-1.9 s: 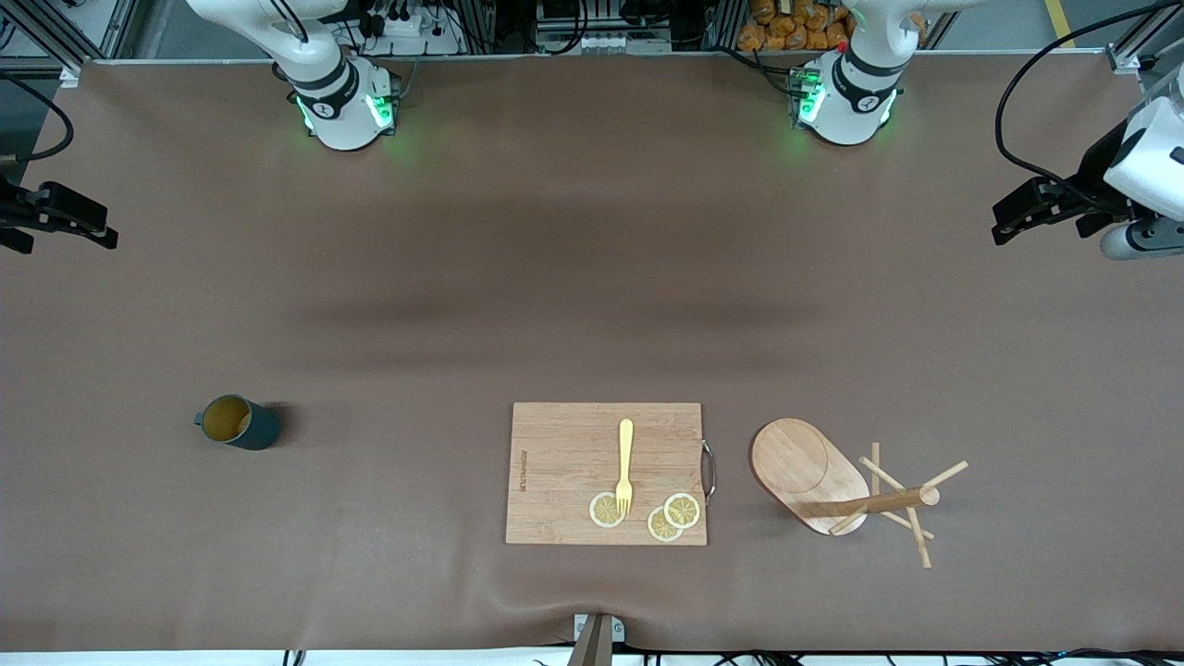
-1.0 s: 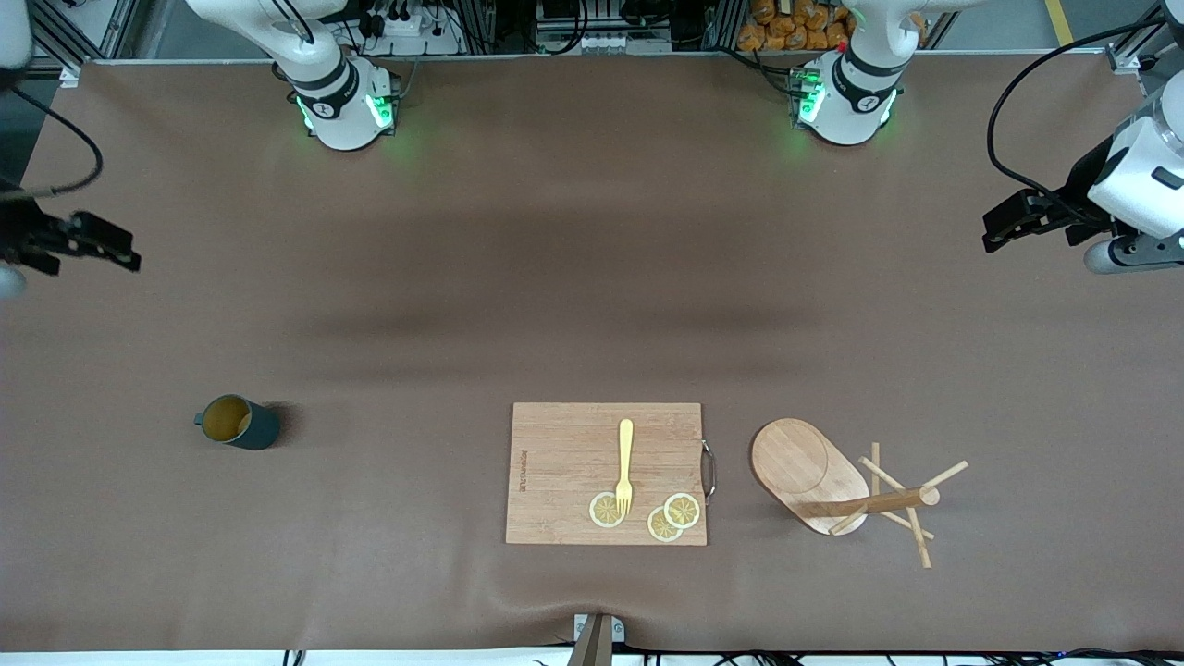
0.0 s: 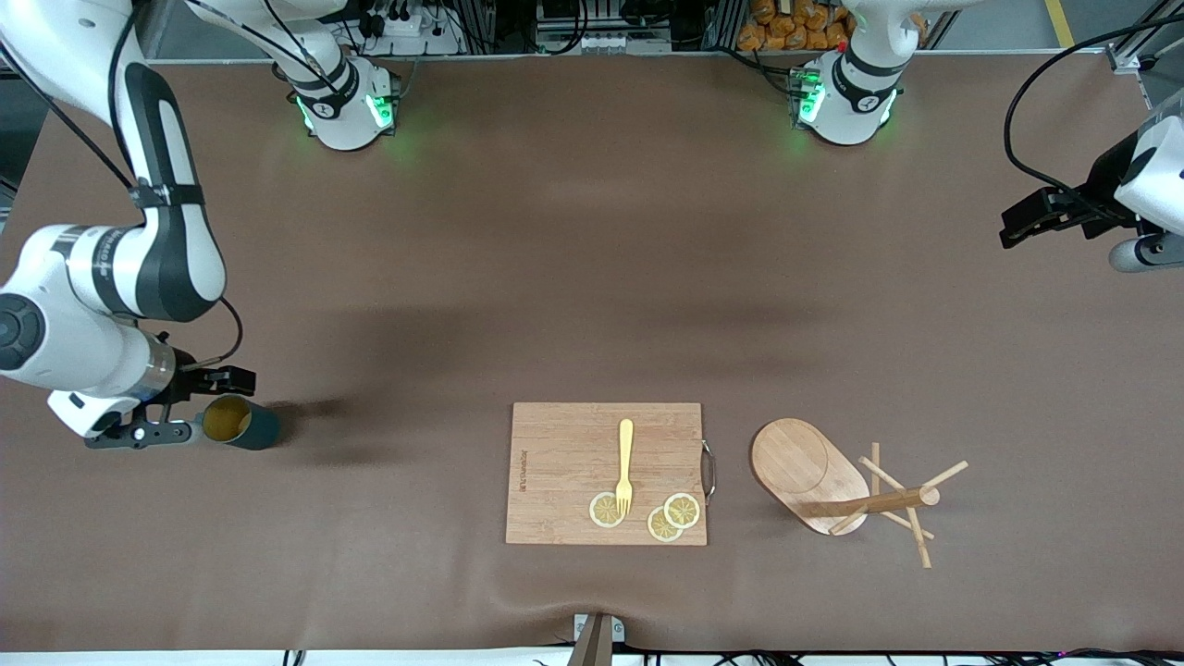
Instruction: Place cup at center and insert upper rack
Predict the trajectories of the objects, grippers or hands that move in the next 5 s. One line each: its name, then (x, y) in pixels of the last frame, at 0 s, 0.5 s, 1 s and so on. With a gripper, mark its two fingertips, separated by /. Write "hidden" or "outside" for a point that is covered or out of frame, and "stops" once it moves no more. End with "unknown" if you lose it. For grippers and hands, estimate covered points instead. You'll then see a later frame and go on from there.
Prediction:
dark teal cup: (239, 422) (239, 422) (239, 422) (239, 424) (239, 427) (239, 433) (268, 448) (340, 428) (438, 384) (538, 322) (581, 275)
robot's left gripper: (1006, 242)/(1081, 233) (1009, 242)/(1084, 232) (1012, 242)/(1088, 232) (1027, 242)/(1103, 231) (1030, 242)/(1106, 231) (1030, 242)/(1106, 231) (1030, 242)/(1106, 231) (1026, 241)/(1101, 231) (1016, 244)/(1089, 234) (1005, 244)/(1078, 235) (1018, 243)/(1092, 235)
robot's right gripper: (191, 394)/(249, 390) (216, 403)/(268, 403) (223, 417)/(274, 416) (226, 420)/(276, 417) (247, 421)/(265, 419) (253, 428)/(255, 428) (283, 442)/(285, 441) (354, 417)/(356, 417) (454, 375)/(457, 375) (553, 310)/(556, 310) (604, 258)/(606, 258)

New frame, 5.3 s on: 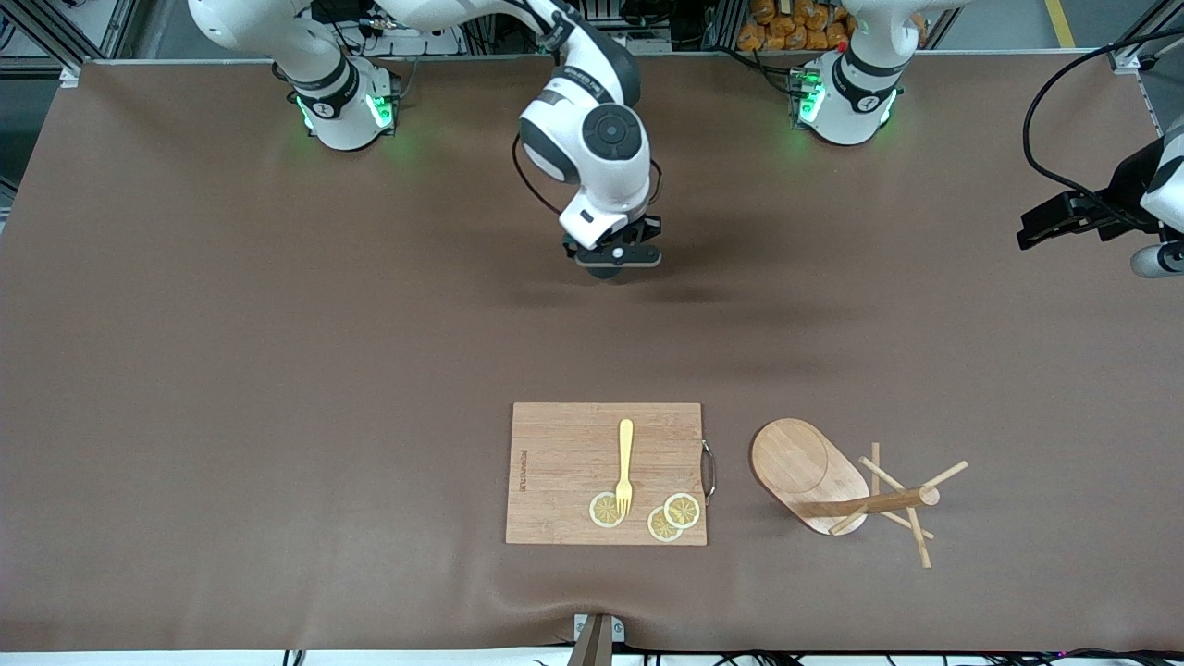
robot's left gripper: (1023, 243)/(1097, 235) (1021, 245)/(1094, 236) (1020, 245)/(1094, 236) (1021, 246)/(1094, 237) (1022, 248)/(1095, 239) (1019, 251)/(1092, 243) (1012, 251)/(1083, 244) (998, 255)/(1065, 240) (942, 252)/(1002, 226) (826, 225)/(878, 185) (691, 203)/(738, 158)
robot's right gripper: (624, 244)/(626, 244) (635, 243)/(637, 244) (636, 244)/(638, 244) (633, 245)/(636, 246) (619, 246)/(647, 250) (602, 257)/(651, 265) (520, 267)/(577, 274) (372, 278)/(437, 275) (200, 298)/(267, 292) (119, 319)/(191, 312) (109, 314)/(177, 308)

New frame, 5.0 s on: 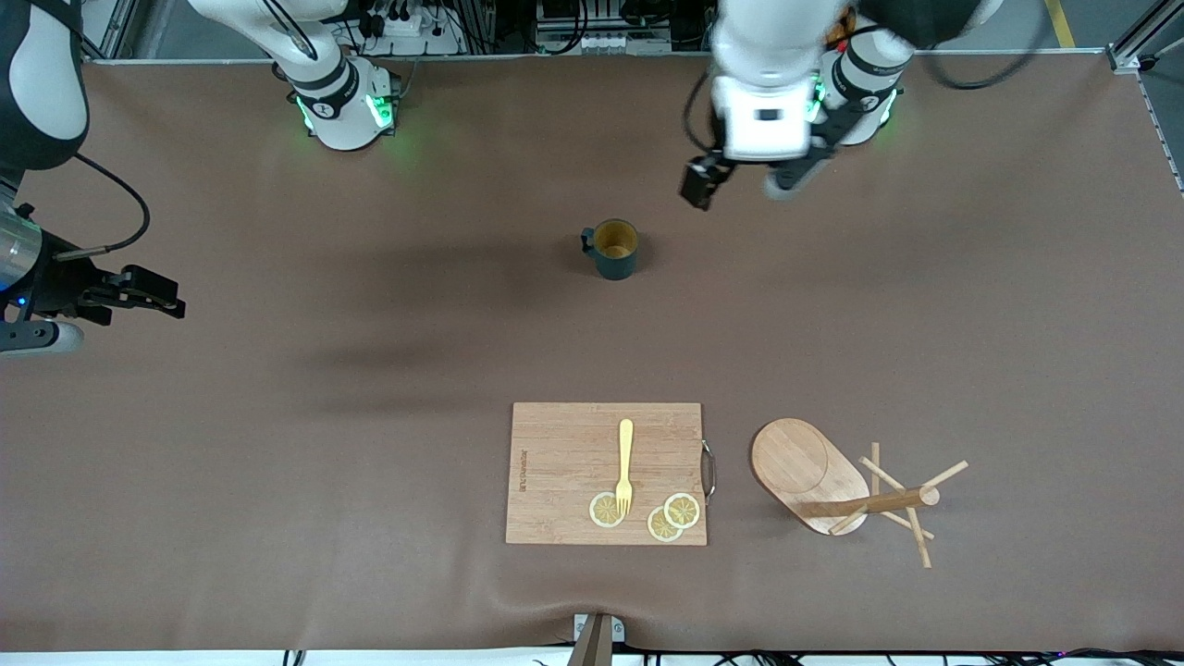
dark teal cup: (614, 248) (614, 248) (614, 248) (614, 248) (614, 248) (614, 248) (614, 248) (608, 246) (594, 252) (590, 271) (618, 298)
robot's left gripper: (702, 204)/(750, 159) (608, 197)/(652, 154) (566, 208)/(603, 168) (554, 218)/(585, 181) (561, 240)/(589, 205) (568, 258)/(593, 223) (580, 255)/(592, 238) (580, 249)/(586, 241) (562, 250)/(568, 242) (547, 266)/(554, 258) (563, 288)/(572, 279)
robot's right gripper: (111, 317)/(179, 310) (101, 303)/(166, 304) (105, 304)/(171, 305) (80, 303)/(149, 307) (72, 298)/(140, 304) stops

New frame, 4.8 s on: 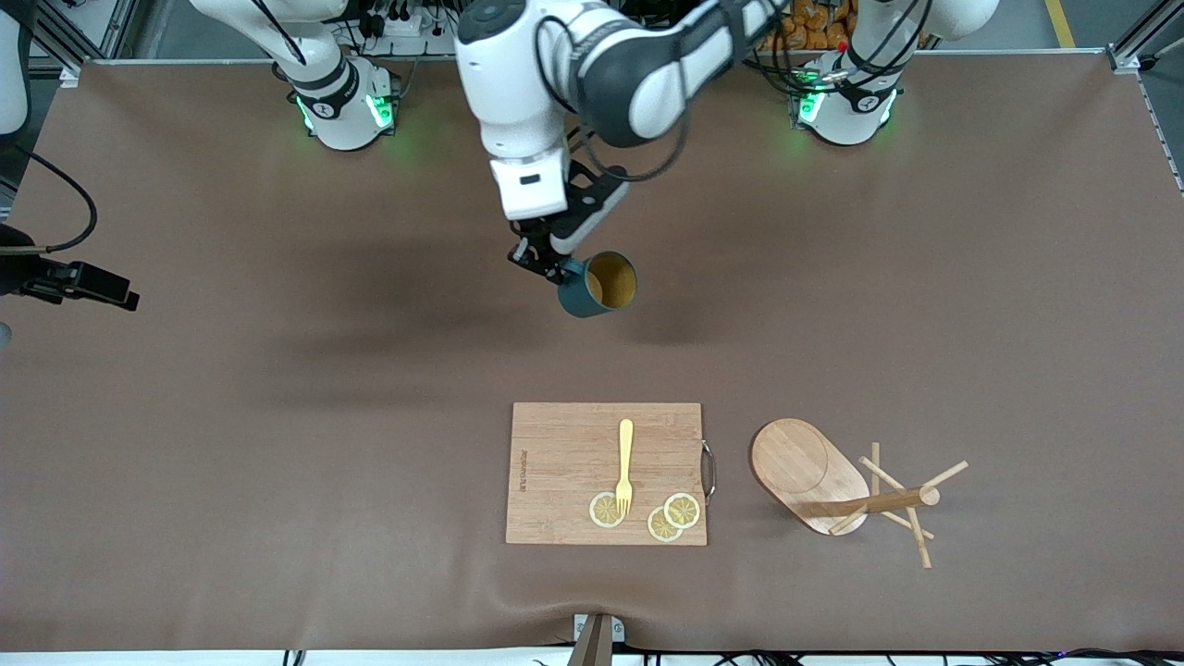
dark teal cup: (598, 285) (649, 320) (701, 355) (753, 390) (803, 421) (819, 429) (841, 429) (855, 436) (866, 445) (874, 454) (877, 460)
robot's left gripper: (555, 278)/(564, 270) (586, 306)/(595, 296) (666, 340)/(674, 330) (752, 377)/(758, 366) (823, 414)/(824, 403) (839, 427)/(838, 416) (872, 425)/(870, 414) (877, 428)/(875, 418) (897, 438)/(893, 429) (903, 447)/(899, 438) (906, 454)/(902, 445)

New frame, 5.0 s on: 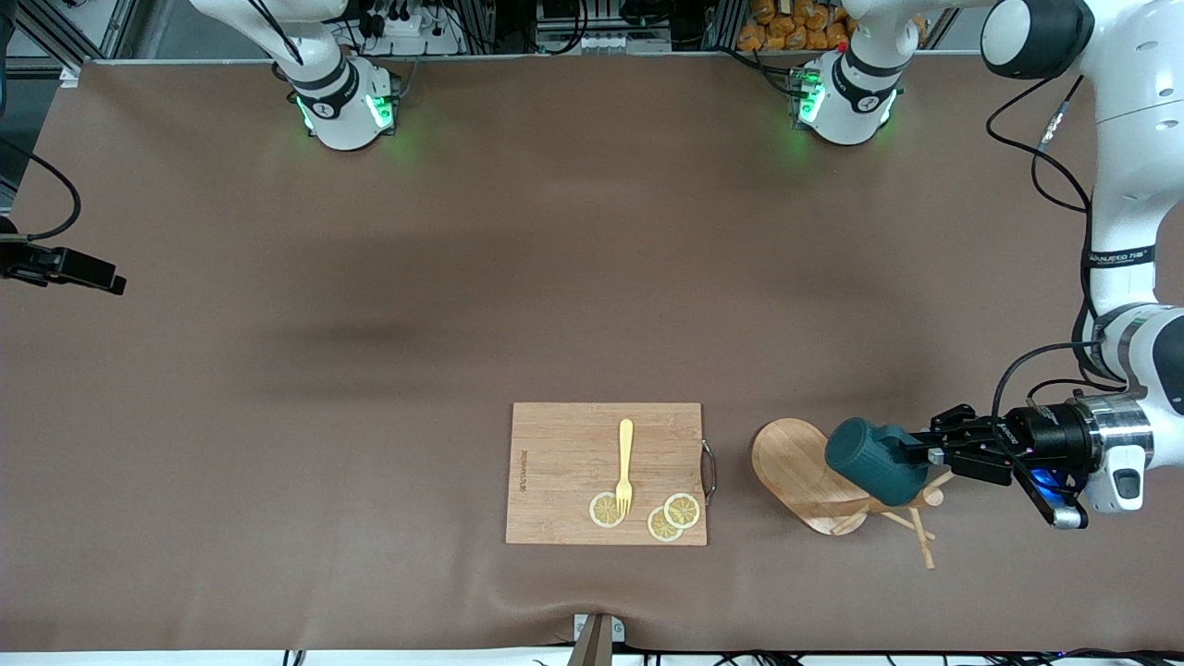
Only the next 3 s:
robot's left gripper: (907, 454)/(902, 445) (921, 468)/(903, 436) (933, 474)/(907, 432) (955, 451)/(953, 417) (987, 373)/(1022, 349) (980, 289)/(1050, 275) (972, 239)/(1047, 226)

